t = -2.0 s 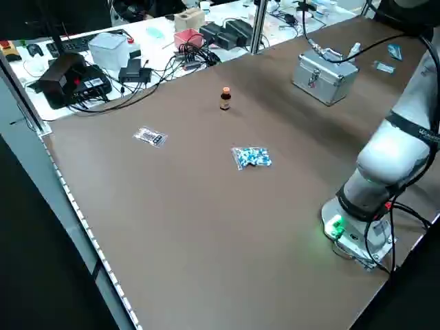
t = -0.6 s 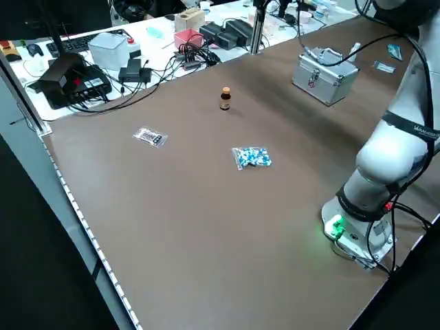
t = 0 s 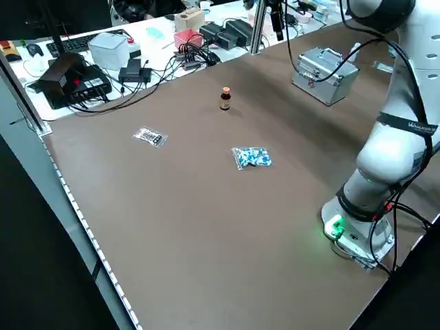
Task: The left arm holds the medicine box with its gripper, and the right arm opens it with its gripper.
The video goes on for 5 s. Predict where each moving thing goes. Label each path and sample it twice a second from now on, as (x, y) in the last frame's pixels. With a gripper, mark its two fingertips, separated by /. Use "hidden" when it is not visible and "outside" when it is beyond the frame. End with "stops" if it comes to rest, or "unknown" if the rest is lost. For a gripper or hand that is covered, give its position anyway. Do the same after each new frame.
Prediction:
left gripper: (279, 41)/(283, 32) (282, 46)/(291, 44) (284, 51)/(299, 56) (293, 65)/(310, 71) (299, 73)/(315, 78) (303, 75)/(317, 78) (306, 77)/(318, 78) (308, 79)/(318, 78) stops

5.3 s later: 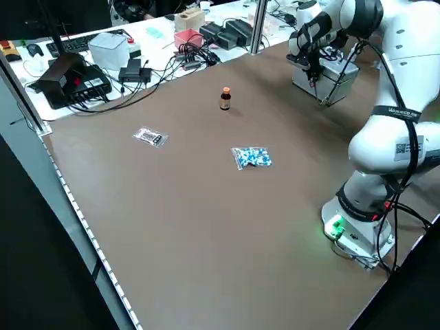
silver metal medicine box: (326, 76) (328, 72) (329, 69) (331, 67) (332, 66) stops
left gripper: (309, 80)/(317, 78) (309, 80)/(317, 79) (309, 80)/(317, 79) (309, 80)/(318, 79) (307, 78)/(319, 80) (306, 77)/(320, 81) (302, 75)/(317, 81) (294, 71)/(307, 77) (286, 67)/(296, 74) (268, 63)/(276, 56) outside
right gripper: (332, 49)/(336, 51) (338, 44)/(343, 45) (345, 38)/(349, 40) (350, 34)/(355, 36) (353, 33)/(358, 35) (356, 32)/(362, 35) (357, 30)/(364, 33) (357, 25)/(365, 28) (357, 20)/(365, 23) outside outside

